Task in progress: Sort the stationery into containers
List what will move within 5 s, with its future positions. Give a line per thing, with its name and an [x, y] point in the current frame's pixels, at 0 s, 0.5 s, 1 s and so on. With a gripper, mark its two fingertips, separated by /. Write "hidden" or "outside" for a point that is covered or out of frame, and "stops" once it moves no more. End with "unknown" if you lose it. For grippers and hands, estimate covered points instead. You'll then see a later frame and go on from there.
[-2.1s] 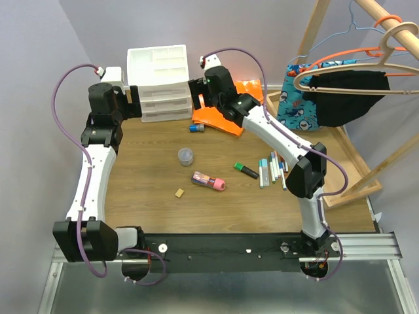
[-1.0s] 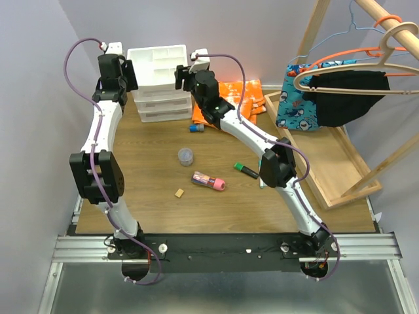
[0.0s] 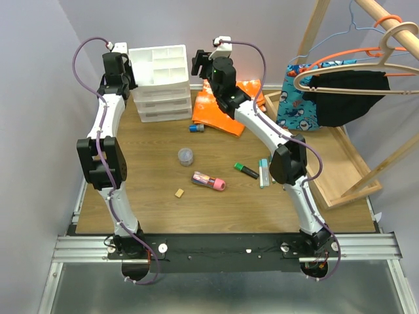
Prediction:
white drawer organizer: [160, 83] [158, 93] [157, 103] [157, 109] [157, 114] stops
pink-capped pencil tube: [208, 181] [208, 181] [208, 181] [208, 181] [208, 181] [208, 181] [208, 181] [208, 181] [208, 181] [208, 182] [195, 165]
robot's left gripper: [126, 80]/[130, 80] [122, 93]/[124, 93] [123, 104]/[125, 104] [123, 109]/[124, 109] [121, 115]/[126, 116] [136, 96]/[155, 113] [211, 155]/[209, 175] [218, 174]/[214, 189] [216, 175]/[214, 187] [215, 180]/[213, 190] [224, 168]/[223, 178]
robot's right gripper: [194, 59]/[210, 59] [196, 66]/[212, 66] [198, 68]/[215, 67] [200, 79]/[217, 76] [199, 80]/[216, 77] [222, 85]/[244, 82] [249, 84]/[274, 79] [253, 90]/[278, 84] [252, 92]/[277, 85] [251, 92]/[276, 86] [245, 93]/[269, 86]

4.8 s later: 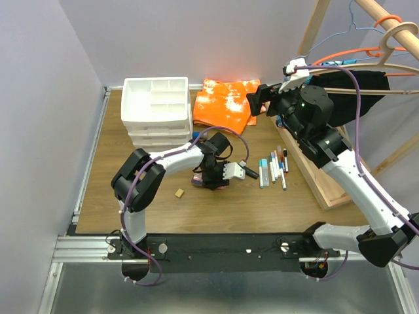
pink-capped pencil tube: [208, 183] [181, 145] [153, 108] [131, 77] [132, 78] [133, 79] [133, 85] stops
robot's left gripper: [215, 181]/[214, 190] [223, 124]/[226, 135] [163, 79]/[173, 87] [127, 68]/[139, 70] [127, 69]/[138, 71] [126, 70]/[137, 71] [124, 70]/[139, 73] [111, 60]/[131, 64] [155, 128]/[175, 137] [159, 150]/[177, 154] [170, 163]/[185, 165]
robot's right gripper: [249, 93]/[273, 87] [247, 79]/[272, 74] [234, 80]/[258, 75] [227, 78]/[250, 76] [224, 80]/[246, 78] [222, 81]/[244, 79] [220, 83]/[241, 80] [220, 87]/[242, 84] [226, 101]/[247, 99] [233, 114]/[253, 113] [240, 121]/[260, 120]

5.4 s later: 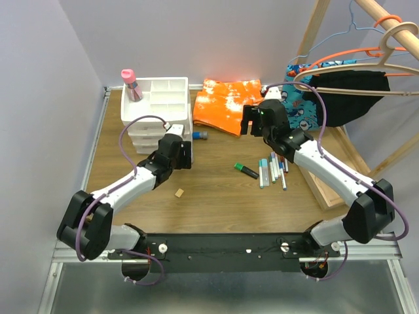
robot's left gripper: [173, 158]/[189, 159] [174, 153]/[192, 154] [175, 154]/[193, 155] [176, 154]/[193, 156] [178, 155]/[191, 156] [174, 153]/[188, 155] [164, 139]/[179, 145] [133, 106]/[150, 112] [125, 95]/[142, 98] [130, 99]/[145, 102] [126, 99]/[146, 102]
robot's right gripper: [243, 123]/[263, 122] [247, 125]/[267, 125] [249, 123]/[270, 124] [251, 126]/[271, 126] [252, 127]/[272, 128] [252, 127]/[272, 128] [248, 126]/[268, 125] [241, 124]/[260, 123] [240, 124]/[258, 123] stops

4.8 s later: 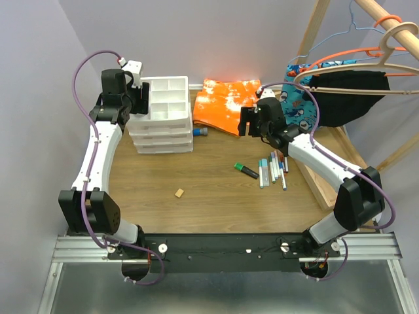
green-capped black highlighter: [246, 170] [246, 170] [246, 170] [246, 171] [249, 172] [249, 174] [246, 162] [224, 105] [195, 74] [169, 67] [166, 68]
robot's left gripper: [128, 100]/[146, 103] [130, 84]/[153, 92] [130, 97]/[154, 105] [116, 98]/[140, 102] [116, 98]/[140, 102] [116, 97]/[139, 101] [116, 96]/[139, 100] [115, 93]/[138, 96] [105, 87]/[130, 90] [102, 93]/[127, 95] [99, 98]/[125, 100]
robot's right gripper: [240, 127]/[258, 126] [237, 130]/[256, 127] [235, 158]/[245, 149] [237, 163]/[243, 155] [239, 169]/[244, 162] [239, 176]/[244, 169] [242, 170]/[245, 166] [214, 100]/[218, 96] [189, 67]/[192, 64] [166, 59]/[169, 56] [162, 62]/[165, 59]

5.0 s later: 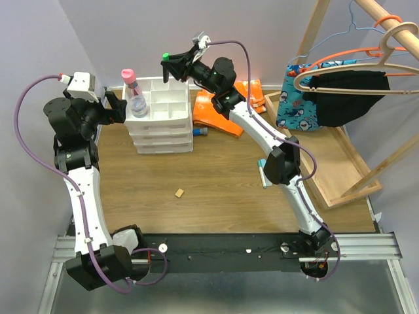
green-capped black highlighter: [166, 68] [163, 76] [164, 86] stops
robot's left gripper: [99, 98]/[125, 100] [93, 102]/[120, 103] [95, 106]/[121, 107] [101, 106]/[127, 109] [112, 115]/[138, 126] [129, 119]/[152, 129] stops
robot's right gripper: [162, 62]/[165, 59] [159, 71]/[162, 67] [157, 78]/[164, 71] [189, 76]/[200, 68] [244, 155]/[255, 151] [255, 162]/[264, 161] [258, 165]/[266, 164] stops

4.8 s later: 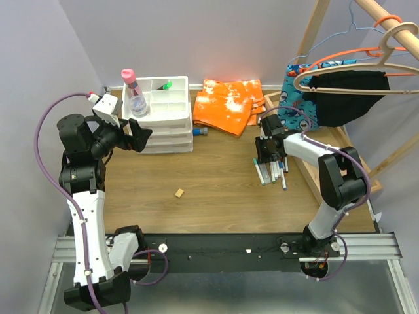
light blue highlighter: [264, 170] [264, 167] [226, 118] [181, 76] [170, 71] [161, 70] [163, 79] [166, 81] stops
robot's left gripper: [129, 120]/[151, 129] [129, 121]/[151, 129] [121, 115]/[145, 123] [101, 119]/[129, 122] [103, 123]/[130, 126] [100, 126]/[127, 128] [97, 127]/[124, 128] [101, 129]/[127, 129] [104, 120]/[130, 124] [114, 115]/[139, 121] [117, 119]/[141, 125]
robot's right gripper: [260, 162]/[266, 161] [260, 161]/[265, 160] [220, 114]/[224, 112] [177, 65]/[181, 63] [160, 60]/[164, 57] [156, 64]/[160, 61] [156, 72]/[161, 69] [157, 77]/[167, 69] [194, 82]/[209, 77] [249, 156]/[259, 154] [247, 162]/[254, 161]

